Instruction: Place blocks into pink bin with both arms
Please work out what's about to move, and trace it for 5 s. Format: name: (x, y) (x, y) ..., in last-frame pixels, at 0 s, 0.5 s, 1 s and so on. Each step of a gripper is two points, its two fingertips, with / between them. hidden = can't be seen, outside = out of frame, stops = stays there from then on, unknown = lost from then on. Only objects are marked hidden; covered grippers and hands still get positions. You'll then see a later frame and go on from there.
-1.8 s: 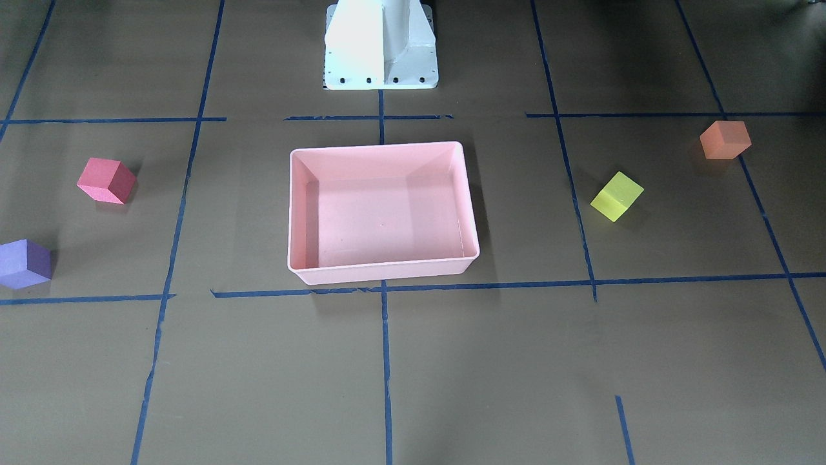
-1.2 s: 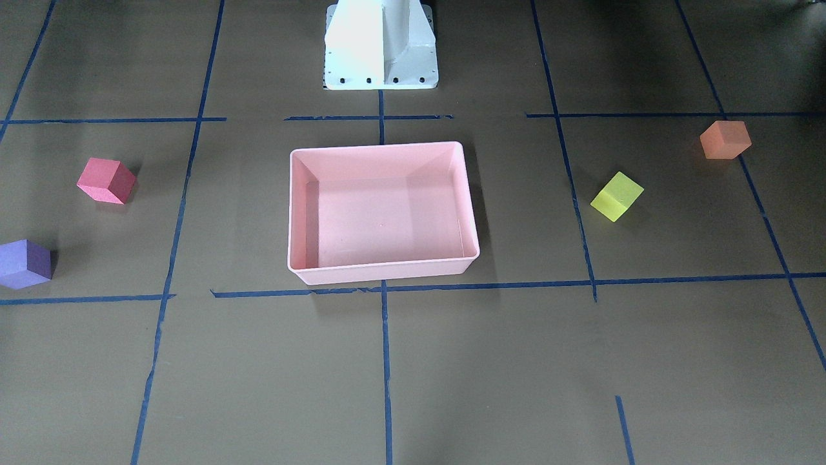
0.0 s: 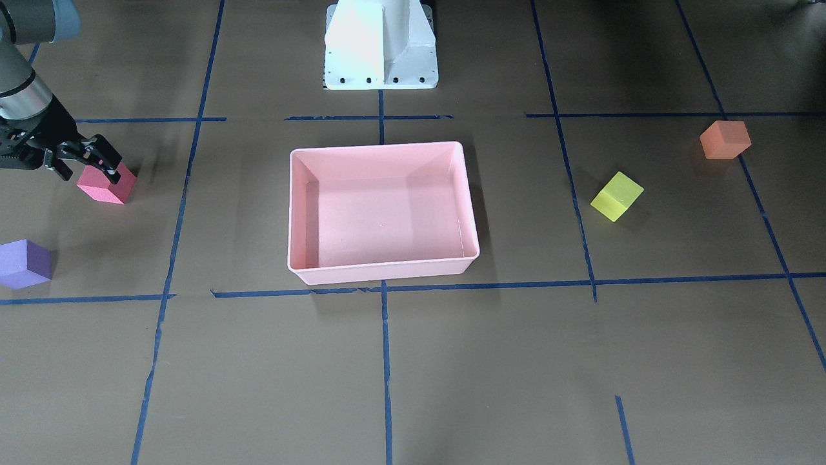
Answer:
red block: (107, 181) (106, 181) (105, 182) (150, 178) (195, 173) (253, 175) (338, 187) (366, 191) stops
robot's left gripper: outside outside outside outside outside outside outside outside (822, 193)/(769, 172) (707, 201)/(666, 174) (646, 202)/(610, 175)
robot's right gripper: (117, 180)/(73, 177) (123, 178)/(78, 175) (124, 181)/(93, 179) (156, 164)/(127, 166) (231, 167)/(200, 171) (325, 166)/(291, 166) (364, 166)/(313, 166) (346, 172)/(294, 172) (261, 185)/(205, 192) (137, 182)/(75, 197) (42, 160)/outside

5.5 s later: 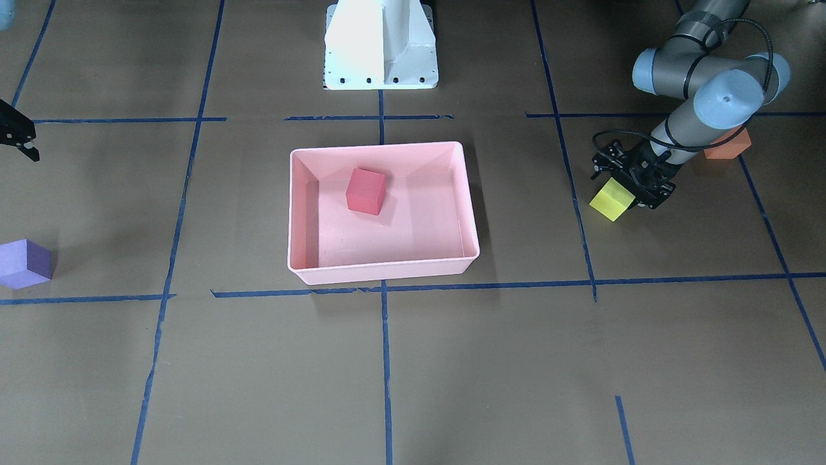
yellow block: (613, 198) (574, 195) (536, 193) (487, 197) (419, 214) (396, 220) stops
purple block: (23, 264) (23, 264) (23, 264) (23, 264) (23, 264) (23, 264) (23, 264) (25, 265) (30, 268) (46, 269) (92, 265)
robot's left gripper: (629, 208)/(596, 181) (613, 207)/(590, 188) (570, 203)/(547, 187) (487, 197)/(461, 184) (441, 185)/(396, 172) (441, 184)/(393, 170) (440, 184)/(392, 169) (440, 183)/(392, 169) (441, 183)/(393, 169) (441, 183)/(393, 168) (470, 185)/(424, 168)
robot's right gripper: (33, 157)/outside (32, 156)/outside (17, 152)/outside outside outside outside (6, 233)/outside (36, 247)/outside (48, 250)/outside (61, 259)/(26, 273) (110, 258)/(76, 270)

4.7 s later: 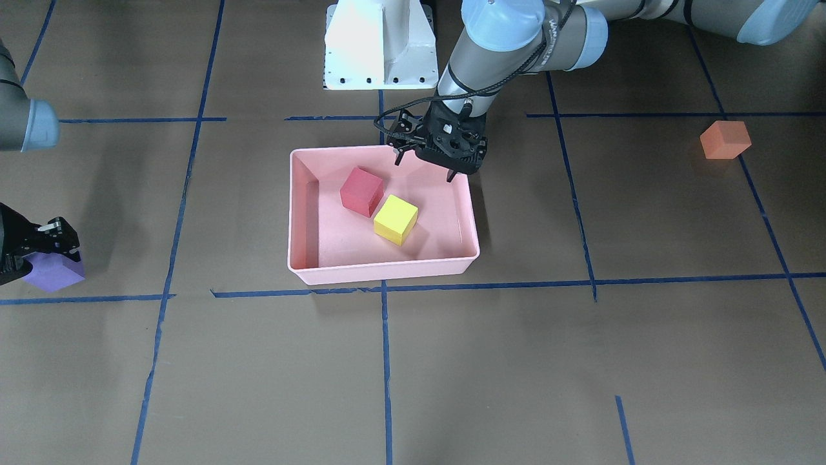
purple block: (53, 269) (111, 263) (194, 237) (290, 200) (306, 219) (322, 238) (333, 251) stops
robot's left gripper: (445, 183)/(397, 168) (490, 188)/(444, 169) (552, 205)/(506, 181) (617, 215)/(571, 189) (679, 202)/(633, 179) (751, 160)/(703, 148) (778, 144)/(735, 140) (782, 134)/(741, 134) (769, 134)/(729, 133) (755, 136)/(717, 136) (747, 143)/(711, 142)
robot's right gripper: (72, 259)/(37, 272) (140, 255)/(106, 265) (238, 238)/(206, 244) (316, 194)/(282, 196) (358, 177)/(311, 178) (343, 183)/(293, 184) (308, 185)/(257, 189) (299, 186)/(247, 189) (295, 187)/(243, 190) (289, 189)/(238, 192) (288, 190)/(237, 193)

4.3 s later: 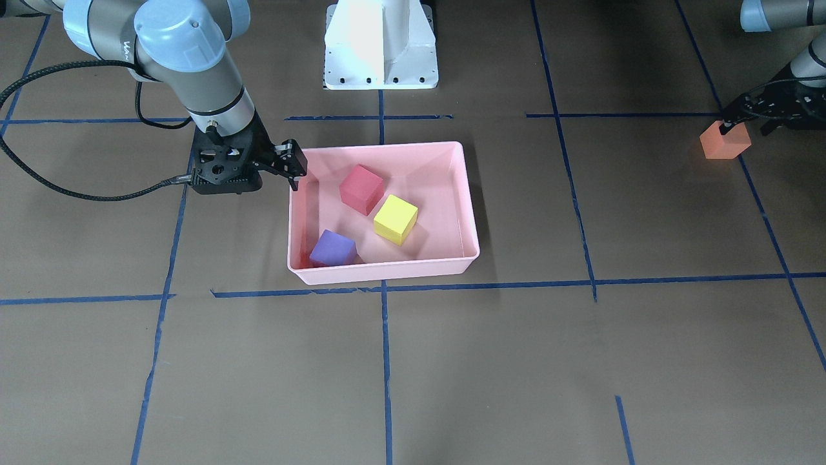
orange block: (725, 139) (721, 143) (717, 147) (712, 151) (653, 159) (593, 168) (518, 176) (436, 184) (408, 187) stops
robot's left gripper: (758, 134)/(719, 134) (750, 141)/(712, 141) (738, 146)/(712, 146) (718, 160)/(693, 156) (685, 174)/(658, 168) (626, 181)/(595, 176) (485, 165)/(452, 164) (452, 172)/(402, 175) (506, 172)/(456, 170) (643, 194)/(588, 185) (824, 180)/(765, 170)
robot's right gripper: (291, 189)/(240, 192) (288, 190)/(237, 193) (288, 190)/(237, 193) (286, 189)/(234, 193) (257, 192)/(203, 200) (168, 202)/(110, 216) (52, 196)/outside outside outside outside outside

